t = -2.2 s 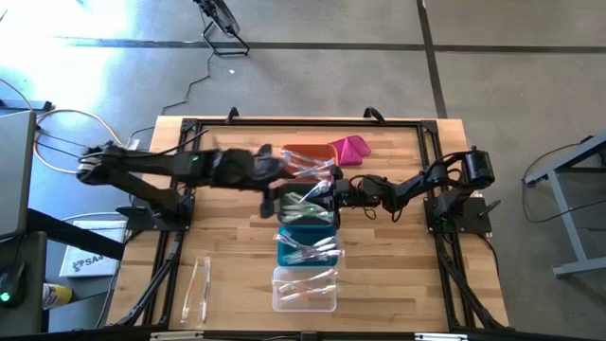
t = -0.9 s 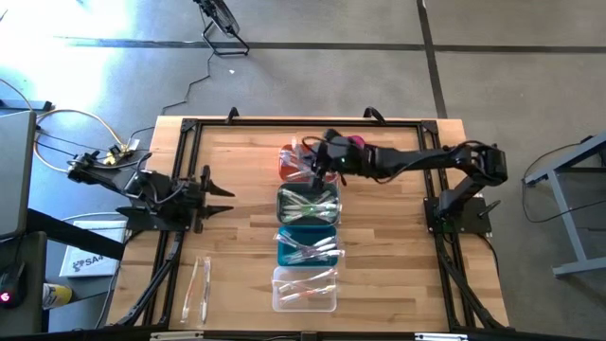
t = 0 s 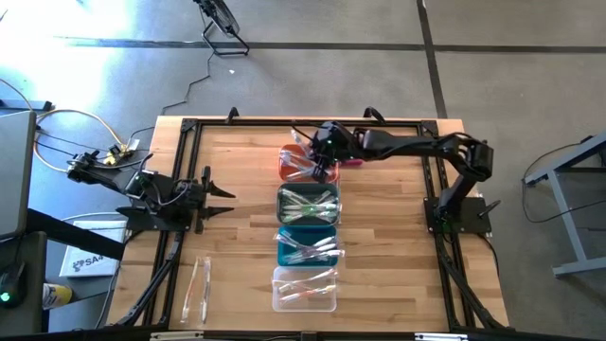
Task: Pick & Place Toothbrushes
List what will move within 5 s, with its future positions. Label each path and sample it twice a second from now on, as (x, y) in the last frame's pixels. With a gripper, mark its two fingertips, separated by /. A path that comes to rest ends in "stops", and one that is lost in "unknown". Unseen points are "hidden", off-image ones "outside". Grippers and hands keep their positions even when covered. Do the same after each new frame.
robot's right gripper: (310, 158)/(311, 157) (314, 166)/(314, 165) (315, 167)/(315, 165) (317, 168)/(320, 161) (317, 162)/(319, 157) (310, 166)/(311, 162) (312, 181)/(312, 181) (328, 184)/(328, 184) (354, 174)/(354, 174) (354, 170)/(354, 170) (355, 168)/(355, 168)

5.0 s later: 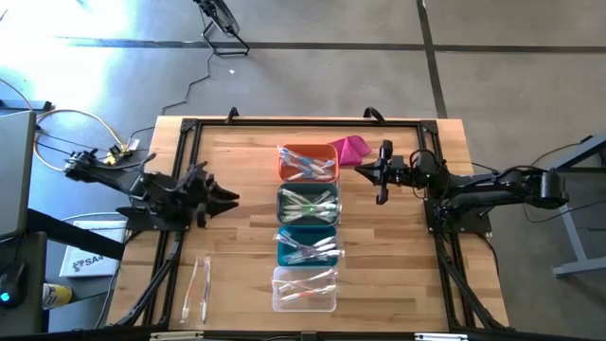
robot's left gripper: (239, 196)/(238, 203) (253, 216)/(255, 222) (236, 243)/(242, 248) (215, 271)/(223, 276) (214, 279)/(224, 280) (209, 290)/(219, 292) (202, 289)/(212, 291) (203, 291)/(212, 292) (203, 292)/(213, 294) (206, 294)/(210, 295) (208, 294)/(208, 294)

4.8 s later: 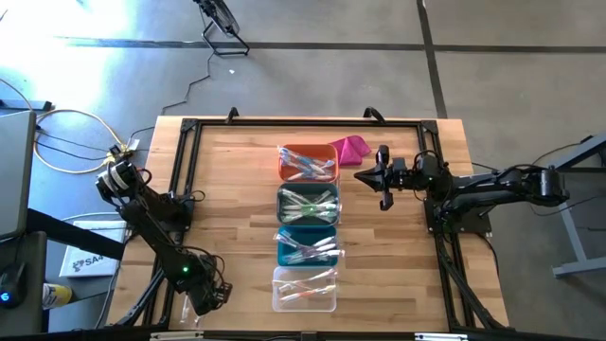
wrapped gray toothbrush: (204, 294) (204, 293) (219, 272) (243, 240) (281, 202) (296, 194) (307, 196) (308, 196) (313, 197) stops
robot's left gripper: (207, 294)/(209, 294) (209, 292)/(210, 293) (217, 278)/(217, 278) (240, 242)/(240, 243) (281, 209)/(281, 210) (298, 195)/(298, 196) (308, 196)/(308, 197) (308, 196)/(309, 197) (312, 199)/(313, 199) stops
robot's right gripper: (355, 175)/(355, 175) (355, 175)/(355, 175) (355, 177)/(355, 177) (355, 178)/(355, 178) (356, 176)/(356, 176) (357, 182)/(357, 182) (349, 190)/(349, 189) (324, 200)/(323, 190) (313, 213)/(310, 202) (312, 214)/(309, 205) (311, 210)/(310, 209)

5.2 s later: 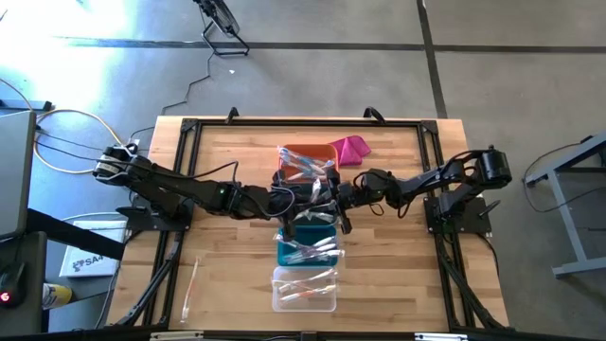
wrapped gray toothbrush: (314, 199) (314, 199) (312, 203) (309, 210) (309, 228) (309, 228) (309, 228) (309, 228) (306, 232) (305, 236) (304, 237)
robot's left gripper: (314, 199)/(314, 200) (313, 193)/(315, 204) (312, 195)/(314, 206) (290, 184)/(294, 195) (269, 188)/(273, 199) (267, 191)/(271, 202) stops
robot's right gripper: (311, 210)/(310, 209) (311, 211)/(311, 210) (311, 211)/(310, 210) (310, 216)/(310, 216) (315, 236)/(314, 235) (317, 239)/(317, 238) (313, 236)/(313, 235) (316, 231)/(315, 230) (319, 234)/(317, 230) (315, 228)/(312, 220) (315, 226)/(315, 225)

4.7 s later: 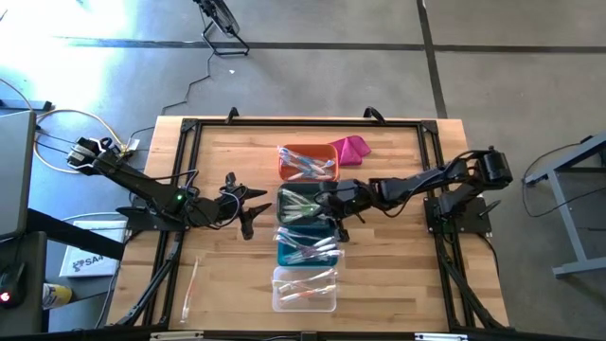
robot's left gripper: (267, 192)/(271, 203) (270, 199)/(273, 211) (271, 203)/(273, 214) (271, 203)/(273, 214) (271, 208)/(273, 217) (256, 237)/(260, 242) (230, 264)/(239, 268) (194, 276)/(205, 279) (199, 271)/(209, 274) (196, 266)/(205, 270) (193, 269)/(202, 273)
robot's right gripper: (313, 224)/(311, 218) (314, 226)/(314, 225) (326, 215)/(326, 215) (352, 205)/(352, 205) (353, 198)/(353, 197) stops

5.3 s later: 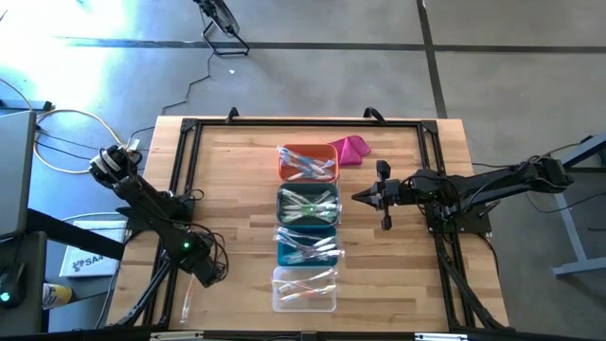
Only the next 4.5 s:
wrapped orange toothbrush: (190, 290) (190, 290) (190, 290) (190, 290) (190, 290) (190, 290) (191, 286) (202, 275) (231, 254) (270, 234)
robot's left gripper: (193, 268)/(202, 273) (189, 270)/(198, 275) (191, 270)/(201, 275) (194, 269)/(203, 274) (193, 269)/(202, 274) (198, 272)/(201, 274) (203, 270)/(204, 271) (215, 258)/(216, 259) (242, 238)/(243, 238) (282, 223)/(282, 224)

